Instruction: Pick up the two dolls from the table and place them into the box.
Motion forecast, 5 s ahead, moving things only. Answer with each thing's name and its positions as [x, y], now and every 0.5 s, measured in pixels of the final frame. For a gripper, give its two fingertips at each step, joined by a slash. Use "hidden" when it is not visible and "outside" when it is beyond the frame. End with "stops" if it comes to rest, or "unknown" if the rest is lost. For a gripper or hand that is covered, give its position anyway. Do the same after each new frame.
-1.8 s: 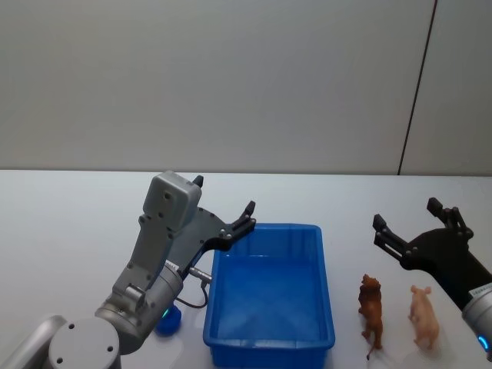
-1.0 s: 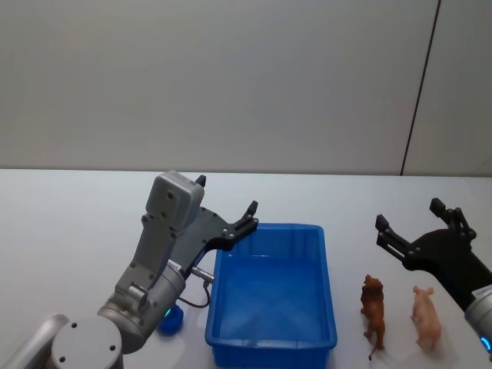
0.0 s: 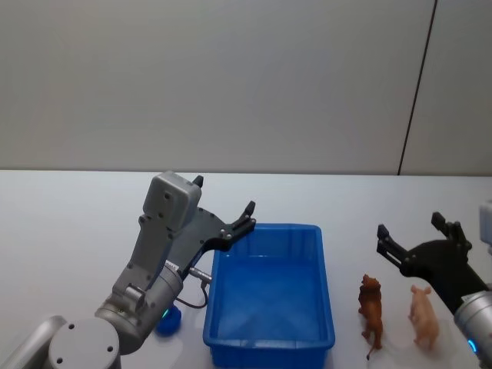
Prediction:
pink toy pig: [424, 317] [424, 317] [424, 317] [424, 317] [422, 316] [421, 298] [398, 270] [351, 254] [285, 285] [242, 311] [242, 311]
robot's right gripper: [380, 232]/[430, 219] [390, 262]/[441, 253] [402, 295]/[453, 290] [403, 318]/[451, 314] [403, 322]/[429, 320] [407, 307]/[427, 304] [383, 276]/[402, 272] [336, 264]/[353, 257] [275, 273]/[297, 261] [246, 285]/[284, 261] [274, 278]/[317, 258]

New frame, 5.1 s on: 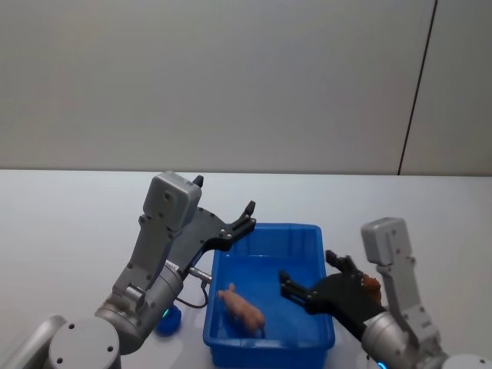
pink toy pig: [242, 311] [242, 311] [242, 311] [242, 311] [242, 311] [242, 311] [242, 311] [242, 311] [236, 316] [234, 319] [234, 319]
brown toy lion: [371, 311] [371, 311] [371, 311] [371, 311] [371, 311] [370, 300] [355, 264] [324, 237] [267, 305] [265, 308] [265, 308]
robot's right gripper: [279, 278]/[323, 258] [327, 281]/[375, 266] [350, 294]/[399, 281] [351, 312]/[399, 301] [355, 321]/[387, 314] [362, 315]/[377, 312] [355, 278]/[370, 274] [318, 252]/[332, 246] [277, 262]/[307, 247] [287, 260]/[331, 242] [332, 254]/[379, 241]

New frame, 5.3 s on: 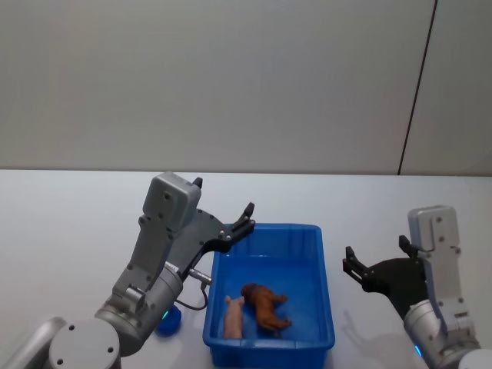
round blue toy: [167, 317] [167, 317] [167, 317] [167, 317] [167, 317] [167, 317] [167, 315] [173, 297] [196, 261] [240, 274] [277, 298]
robot's left gripper: [198, 180]/[247, 204] [179, 200]/[228, 219] [155, 229]/[203, 243] [139, 260]/[186, 270] [136, 281]/[181, 289] [139, 292]/[177, 298] [153, 301]/[171, 304] [164, 283]/[176, 286] [191, 244]/[200, 247] [225, 222]/[242, 231] [259, 209]/[292, 233]
robot's right gripper: [347, 254]/[396, 242] [356, 253]/[406, 243] stops

